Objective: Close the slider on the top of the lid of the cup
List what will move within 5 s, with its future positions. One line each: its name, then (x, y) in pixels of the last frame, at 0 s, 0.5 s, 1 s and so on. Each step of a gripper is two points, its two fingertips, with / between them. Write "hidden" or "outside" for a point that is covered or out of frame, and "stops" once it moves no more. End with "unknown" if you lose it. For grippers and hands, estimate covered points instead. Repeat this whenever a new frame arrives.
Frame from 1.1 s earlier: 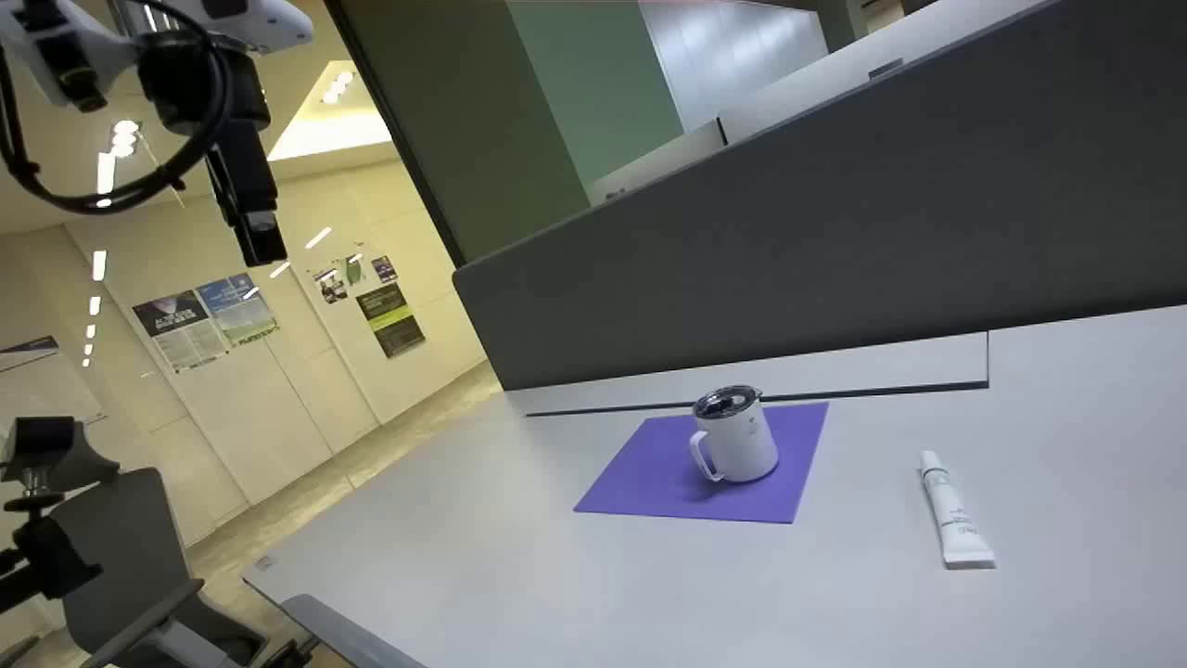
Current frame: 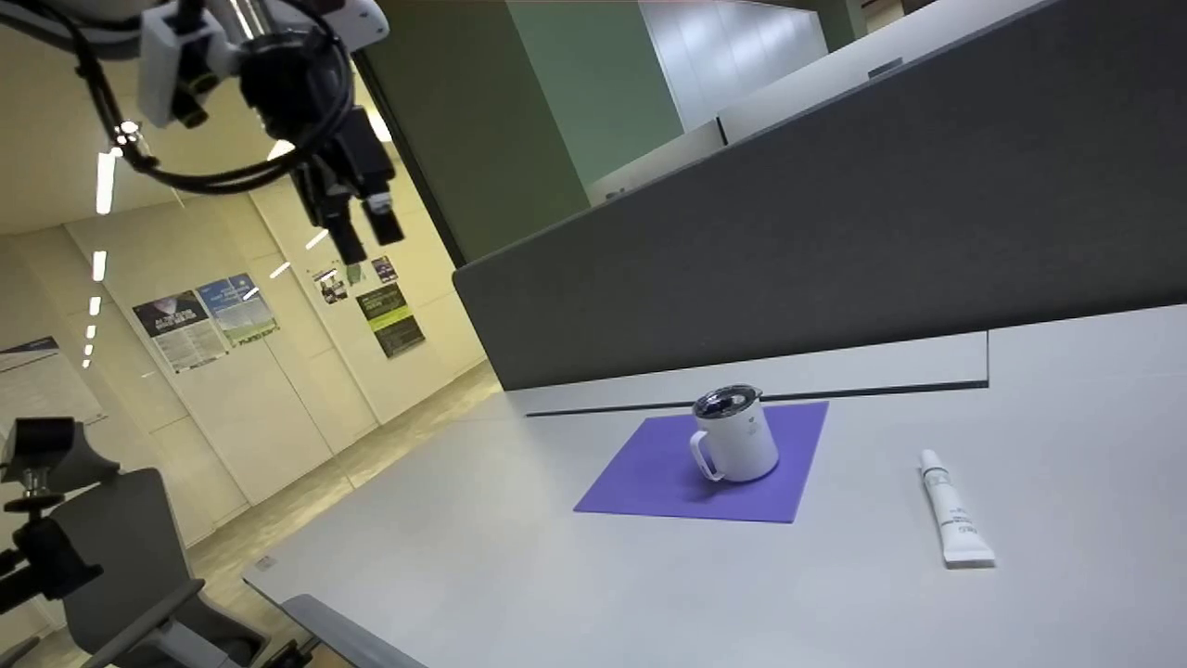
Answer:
black two-finger gripper: (356, 260)/(391, 241) (439, 257)/(483, 230) (522, 255)/(575, 220) (605, 255)/(664, 214) (684, 299)/(718, 278) (727, 334)/(744, 324) (726, 357)/(736, 351) (726, 376)/(732, 372) (729, 384)/(735, 381) (733, 392)/(738, 390) (733, 398)/(738, 396)

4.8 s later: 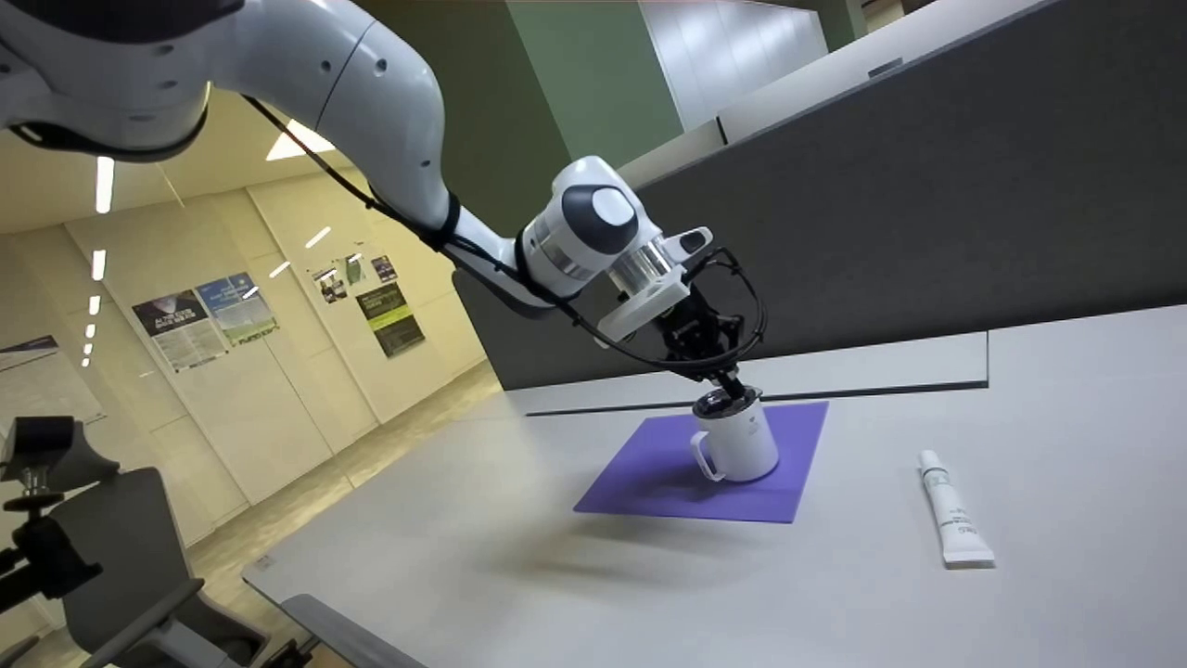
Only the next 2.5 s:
black two-finger gripper: (735, 397)/(740, 395) (729, 400)/(735, 398) (724, 403)/(730, 401) (716, 407)/(721, 406) (732, 378)/(737, 375) (692, 343)/(726, 339)

